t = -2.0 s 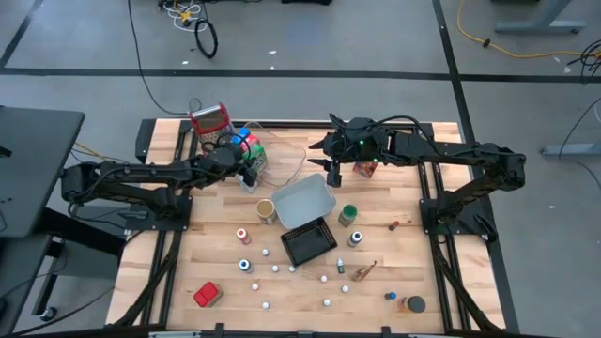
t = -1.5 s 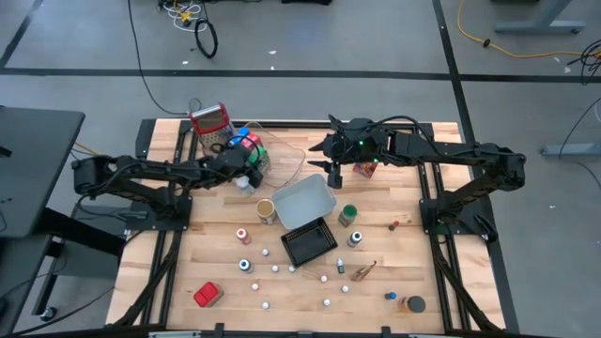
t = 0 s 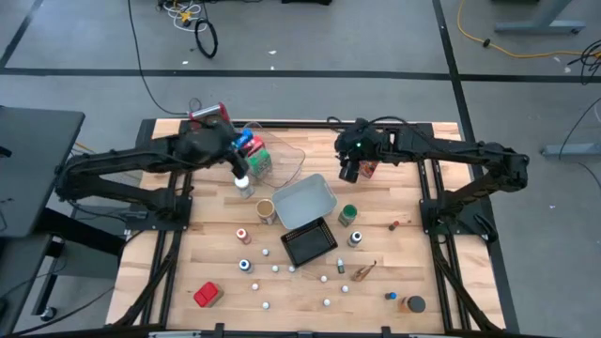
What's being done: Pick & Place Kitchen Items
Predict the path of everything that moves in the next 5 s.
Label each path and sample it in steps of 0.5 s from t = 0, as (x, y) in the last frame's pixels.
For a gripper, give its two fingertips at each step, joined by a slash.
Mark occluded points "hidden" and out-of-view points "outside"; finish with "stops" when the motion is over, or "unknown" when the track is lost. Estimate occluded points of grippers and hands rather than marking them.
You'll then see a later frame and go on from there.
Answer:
robot's right gripper: (337, 157)/(341, 144) (354, 153)/(358, 141) (368, 156)/(373, 146) (365, 160)/(369, 150) (367, 161)/(371, 152) (364, 157)/(369, 147) (365, 158)/(369, 148) (366, 154)/(372, 144) (366, 156)/(372, 142) (366, 157)/(374, 141) (366, 162)/(374, 146)

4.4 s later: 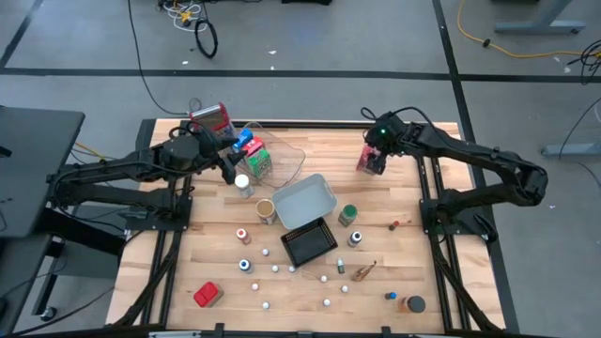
red milk carton: (369, 160) (369, 160) (368, 160) (368, 158) (362, 152) (347, 147) (328, 153) (317, 158) stops
robot's left gripper: (240, 140)/(248, 151) (240, 141)/(248, 152) (241, 141)/(248, 152) (241, 141)/(248, 152) (241, 143)/(249, 153) (244, 143)/(252, 153) (276, 144)/(282, 157) (305, 150)/(309, 167) (320, 146)/(323, 165) (318, 144)/(322, 162) (319, 150)/(321, 158)
robot's right gripper: (367, 155)/(375, 138) (366, 161)/(374, 145) (368, 162)/(376, 147) (370, 163)/(373, 156) (364, 153)/(366, 148) (353, 149)/(354, 144) (333, 156)/(333, 150) (327, 160)/(327, 154) stops

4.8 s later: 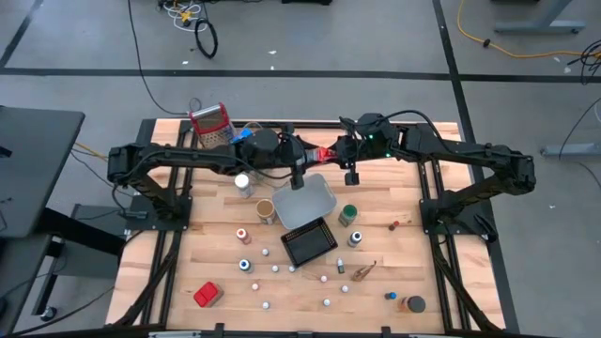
red milk carton: (317, 156) (317, 154) (312, 148) (284, 137) (277, 149) (272, 158) (272, 161) stops
robot's left gripper: (319, 148)/(321, 160) (319, 149)/(320, 157) (313, 141)/(315, 149) (282, 128)/(286, 137) (272, 142)/(276, 149) (267, 153)/(271, 158) (265, 159)/(270, 163) (271, 159)/(276, 163) (269, 157)/(274, 161) stops
robot's right gripper: (323, 160)/(323, 153) (324, 160)/(324, 148) (335, 156)/(336, 140) (342, 157)/(344, 142) (343, 158)/(345, 143) (341, 159)/(343, 144) (340, 158)/(342, 143) (340, 161)/(341, 146) (340, 161)/(341, 145) (340, 161)/(341, 145) (334, 160)/(335, 145)

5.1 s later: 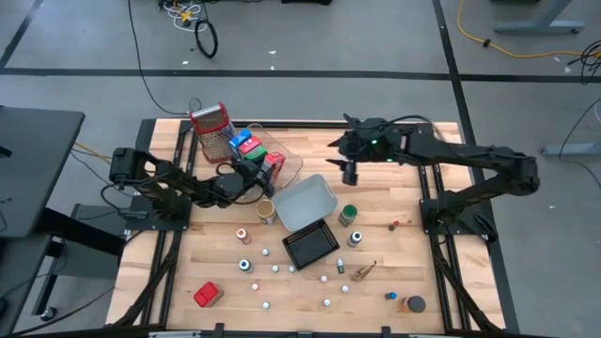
robot's left gripper: (267, 157)/(276, 164) (267, 157)/(275, 164) (267, 162)/(274, 169) (262, 167)/(271, 175) (257, 165)/(269, 175) (247, 151)/(259, 162) (247, 149)/(259, 161) (257, 154)/(267, 168) (263, 174)/(269, 191) (251, 177)/(258, 191) (237, 172)/(249, 182)
robot's right gripper: (326, 160)/(327, 146) (302, 156)/(303, 152) (303, 150)/(303, 150) (304, 152)/(304, 152) (305, 152)/(305, 152) (315, 150)/(316, 149) (334, 153)/(336, 149) (332, 185)/(333, 172) (330, 209)/(330, 195) (325, 210)/(325, 195) (325, 210)/(325, 195)

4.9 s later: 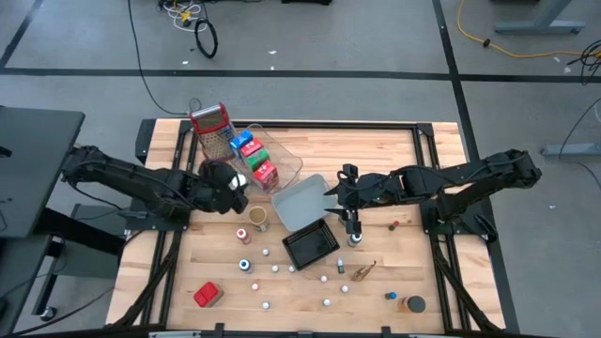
white-capped bottle: (241, 185) (241, 185) (240, 185) (241, 184) (242, 184) (246, 181) (255, 175) (274, 192) (281, 201) stops
robot's left gripper: (237, 172)/(248, 183) (236, 175)/(247, 183) (234, 179)/(246, 187) (236, 179)/(247, 186) (239, 180)/(248, 186) (242, 174)/(251, 180) (257, 169)/(264, 177) (281, 187)/(286, 197) (280, 194)/(286, 204) stops

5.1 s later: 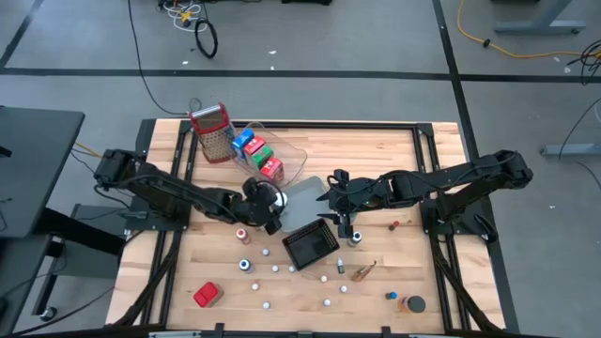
jar with tan lid: (259, 219) hidden hidden hidden hidden hidden hidden (279, 211) (289, 198) (297, 189) (293, 192)
robot's left gripper: (277, 194)/(285, 207) (270, 192)/(277, 206) (261, 205)/(267, 219) (260, 204)/(266, 222) (255, 206)/(261, 224) (254, 206)/(261, 221) (258, 207)/(266, 221) (275, 197)/(280, 214) (297, 173)/(302, 191) (296, 182)/(300, 198) (292, 186)/(296, 201)

